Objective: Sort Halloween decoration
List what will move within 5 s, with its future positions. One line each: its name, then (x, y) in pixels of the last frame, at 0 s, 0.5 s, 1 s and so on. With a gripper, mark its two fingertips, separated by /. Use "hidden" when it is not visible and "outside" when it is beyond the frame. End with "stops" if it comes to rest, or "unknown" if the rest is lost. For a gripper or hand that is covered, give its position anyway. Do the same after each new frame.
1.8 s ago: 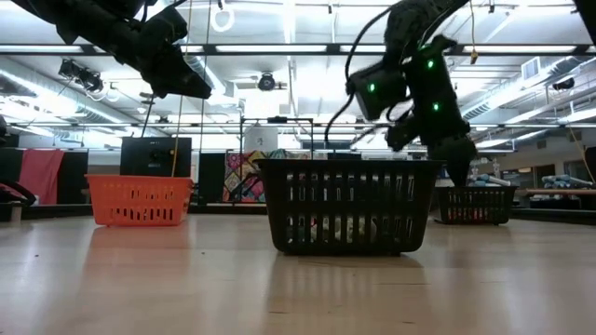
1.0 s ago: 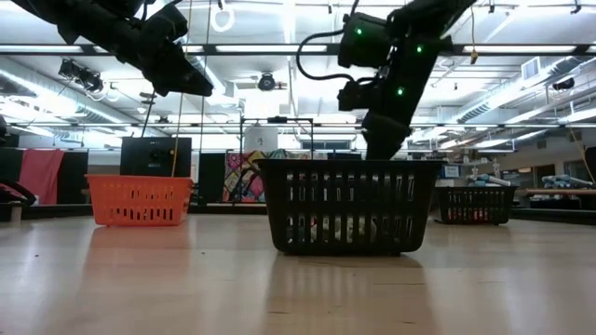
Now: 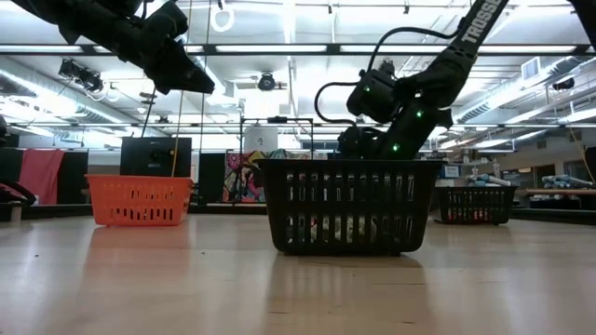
small white skull: hidden hidden hidden (332, 156) (328, 178) (298, 226) stops
robot's left gripper: (213, 90)/(214, 85) (213, 90)/(214, 86) (213, 90)/(214, 85) (214, 89)/(214, 84) (214, 88)/(215, 84) (214, 88)/(215, 84) (214, 87)/(215, 83) (229, 110)/(230, 106) (271, 138)/(274, 134) (304, 156)/(308, 154) (339, 195)/(344, 195)
robot's right gripper: (347, 223)/(352, 220) (350, 225)/(352, 223) (342, 193)/(342, 194) (347, 155)/(339, 160) (356, 155)/(343, 164) (345, 157)/(340, 159) (355, 197)/(351, 194) (364, 204)/(361, 200) (348, 195)/(351, 191) (351, 159)/(355, 158) (361, 138)/(365, 137)

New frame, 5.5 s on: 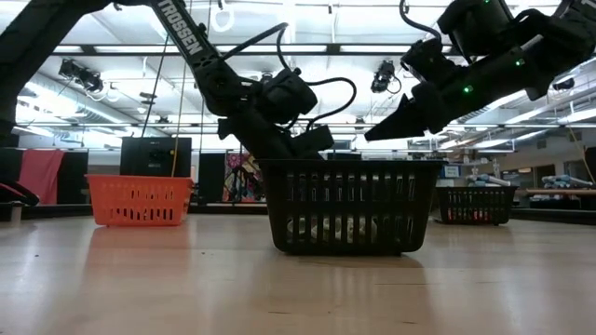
robot's left gripper: (332, 221)/(336, 222) (320, 228)/(320, 228) (295, 179)/(295, 179) (245, 162)/(245, 162) (249, 155)/(248, 155) (284, 182)/(286, 187) (289, 210)/(295, 214) (292, 226)/(297, 229) (293, 225)/(294, 226) (279, 206)/(280, 206) (232, 161)/(232, 161)

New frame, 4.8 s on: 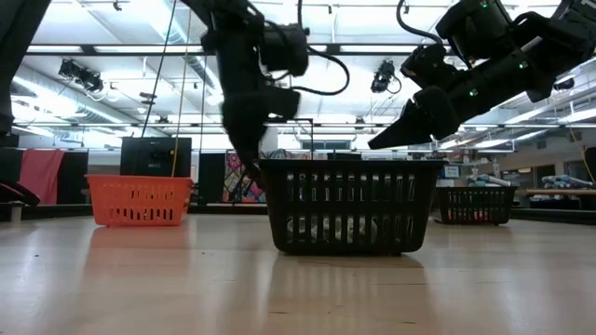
small black decoration: (258, 177) (201, 153) (151, 202) (142, 215) stops
robot's left gripper: (256, 179)/(256, 179) (191, 149)/(190, 149) (172, 144)/(168, 143) (226, 165)/(225, 166) (254, 190)/(255, 194) (299, 183)/(306, 187) (304, 196)/(312, 197) (303, 210)/(311, 210) (309, 214)/(315, 214) (310, 198)/(318, 200) (312, 209)/(324, 211)
robot's right gripper: (370, 146)/(371, 146) (370, 146)/(371, 146) (370, 146)/(371, 146) (370, 147)/(371, 147) (371, 147)/(371, 147) (371, 147)/(371, 147) (369, 145)/(370, 145) (365, 137)/(366, 137) stops

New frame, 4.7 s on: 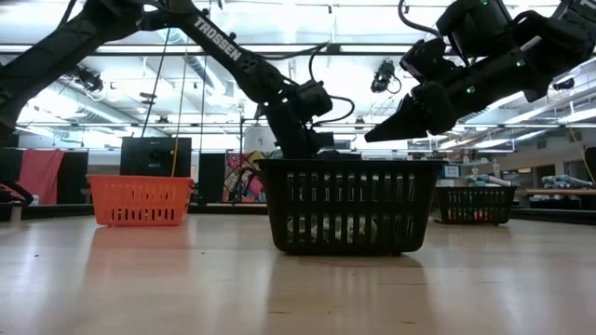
robot's left gripper: (313, 197)/(324, 200) (315, 209)/(328, 210) (317, 210)/(326, 211) (319, 211)/(325, 212) (321, 211)/(324, 212) (320, 210)/(322, 212) (319, 200)/(321, 201) (316, 199)/(318, 200) (310, 205)/(316, 205) (300, 218)/(304, 219) (297, 219)/(299, 220)

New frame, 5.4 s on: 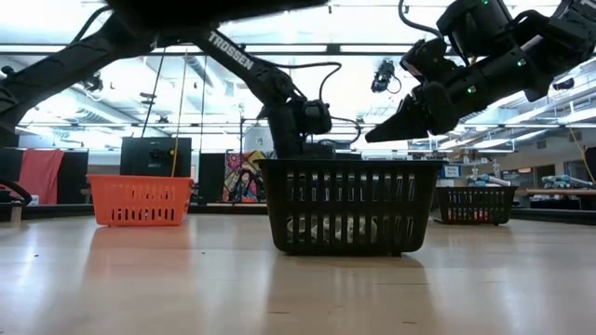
round white decoration: hidden hidden (321, 110) (336, 110) (332, 161) (325, 227) stops
robot's left gripper: (304, 212)/(305, 212) (303, 175)/(303, 174) (313, 120)/(311, 115) (323, 125)/(319, 118) (326, 153)/(318, 135) (311, 161)/(298, 137) (305, 148)/(295, 132) (316, 159)/(308, 152) (304, 212)/(298, 210) (309, 204)/(301, 203) (325, 197)/(318, 200)
robot's right gripper: (366, 139)/(367, 139) (370, 147)/(370, 145) (372, 150)/(372, 149) (372, 151)/(373, 150) (372, 152)/(373, 150) (373, 153)/(374, 151) (373, 153)/(374, 152) (374, 155)/(375, 153) (378, 160)/(379, 159) stops

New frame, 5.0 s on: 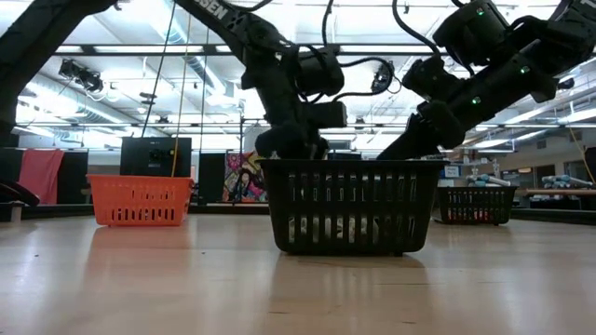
small black decoration: hidden hidden hidden hidden hidden (210, 147) (186, 178) (163, 209) (158, 215) stops
robot's left gripper: (325, 197)/(318, 200) (315, 214)/(311, 216) (308, 224)/(306, 226) (307, 225)/(306, 226) (291, 195)/(291, 195) (202, 149)/(202, 148) (167, 149)/(166, 147) (264, 155)/(264, 151) (280, 176)/(278, 177) (297, 128)/(298, 126) (287, 130)/(288, 127)
robot's right gripper: (378, 161)/(379, 160) (378, 161)/(379, 159) (378, 161)/(379, 160) (378, 161)/(379, 160) (378, 161)/(379, 159) (377, 159)/(378, 158) (377, 159)/(378, 158) (377, 159)/(378, 158) (372, 150)/(373, 152) (360, 131)/(362, 135) (372, 185)/(367, 183)

